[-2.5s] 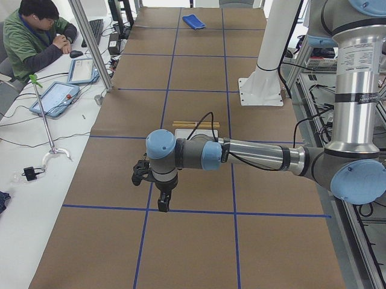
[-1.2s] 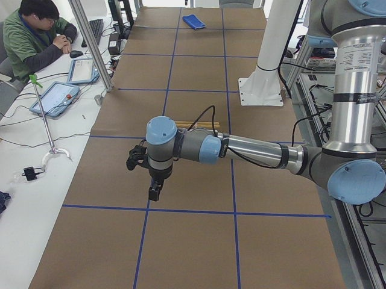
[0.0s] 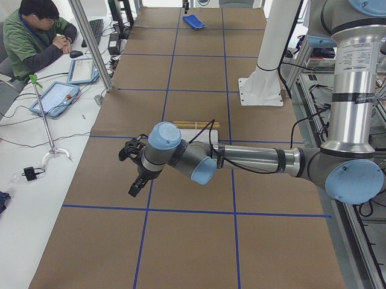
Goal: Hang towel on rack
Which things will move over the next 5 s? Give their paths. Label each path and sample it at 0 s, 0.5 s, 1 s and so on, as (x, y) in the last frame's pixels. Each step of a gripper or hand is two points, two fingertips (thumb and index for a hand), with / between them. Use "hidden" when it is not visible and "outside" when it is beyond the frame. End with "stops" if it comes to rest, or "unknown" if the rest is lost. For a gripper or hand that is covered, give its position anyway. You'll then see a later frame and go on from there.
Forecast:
robot's right gripper: (185, 14)/(183, 9) (188, 19)/(186, 14) (189, 22)/(186, 17) (189, 25)/(187, 20) (190, 25)/(188, 22) (189, 25)/(189, 23) (189, 24)/(189, 24) (187, 23)/(187, 23) (185, 23)/(185, 21) (186, 24)/(186, 20) (190, 28)/(190, 24)

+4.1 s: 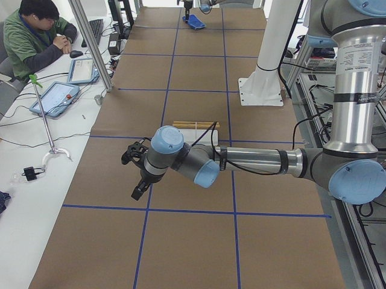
blue towel: (194, 22) (194, 22) (194, 22) (194, 22) (194, 22) (194, 22) (194, 22) (194, 22) (193, 22) (190, 24) (182, 27)
robot's right gripper: (186, 24)/(185, 21) (186, 25)/(186, 21) (191, 29)/(191, 25) (196, 29)/(195, 25) (193, 31)/(193, 27) (195, 30)/(194, 27) (195, 30)/(195, 26) (195, 30)/(194, 28) (194, 28)/(194, 28) (191, 24)/(191, 24) (178, 18)/(178, 18)

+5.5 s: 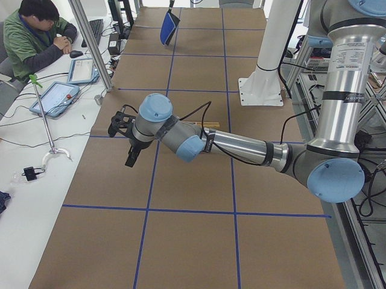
blue towel: (169, 28) (167, 35) (167, 44) (168, 54) (169, 60) (171, 62) (173, 64) (173, 65) (174, 66) (173, 67) (172, 74)
hand on the left: (65, 37)/(69, 42) (65, 37)/(69, 42) (65, 37)/(69, 42) (65, 37)/(69, 42) (63, 36)/(67, 41) (60, 35)/(64, 38) (56, 33)/(61, 36) stops
robot's left gripper: (129, 163)/(137, 143) (131, 121)/(133, 102) (146, 91)/(141, 73) (160, 75)/(153, 60) (172, 68)/(164, 54) (176, 63)/(167, 50) (176, 61)/(167, 48) (175, 61)/(167, 49) (172, 57)/(170, 55) (171, 55)/(170, 55) (169, 59)/(169, 58)
robot's right gripper: (168, 13)/(168, 13) (164, 20)/(164, 20) (165, 31)/(165, 31) (165, 39)/(165, 39) (165, 40)/(165, 40) (168, 42)/(168, 42) (172, 43)/(172, 43) (175, 43)/(175, 43) (175, 43)/(175, 43) (176, 41)/(177, 41) (181, 32)/(181, 33)

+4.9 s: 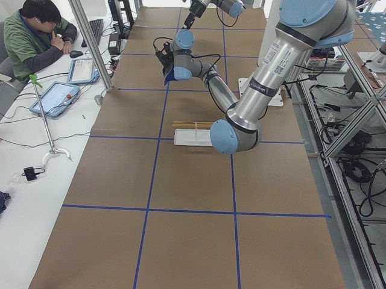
blue towel: (172, 71) (173, 88) (174, 105) (175, 115) (176, 119) (177, 123) hidden hidden hidden (180, 129) (180, 129)
hand on the left: (54, 33)/(59, 37) (58, 35)/(63, 39) (63, 37)/(67, 41) stops
robot's left gripper: (169, 58)/(169, 58) (170, 68)/(170, 68) (176, 90)/(176, 89) (181, 111)/(181, 111) (182, 123)/(182, 122) (179, 128)/(179, 128) (176, 135)/(177, 129) (165, 147)/(170, 131) (150, 170)/(159, 154) (158, 204)/(166, 185) (169, 218)/(174, 197)
robot's right gripper: (181, 33)/(181, 34) (177, 32)/(178, 29) (172, 31)/(172, 25) (171, 23)/(170, 17) (172, 18)/(170, 12) (172, 18)/(170, 11) (174, 18)/(171, 12) (173, 14)/(171, 8) (176, 8)/(174, 2) (190, 8)/(189, 2) (191, 8)/(190, 2)

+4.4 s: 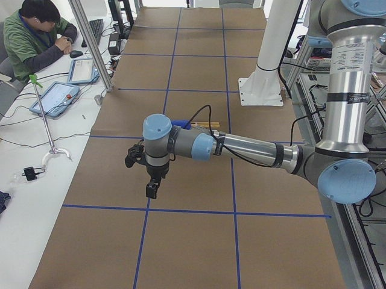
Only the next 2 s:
robot's left gripper: (153, 196)/(162, 177) (167, 217)/(172, 196) (170, 216)/(175, 195) (169, 215)/(174, 194) (169, 214)/(174, 193)

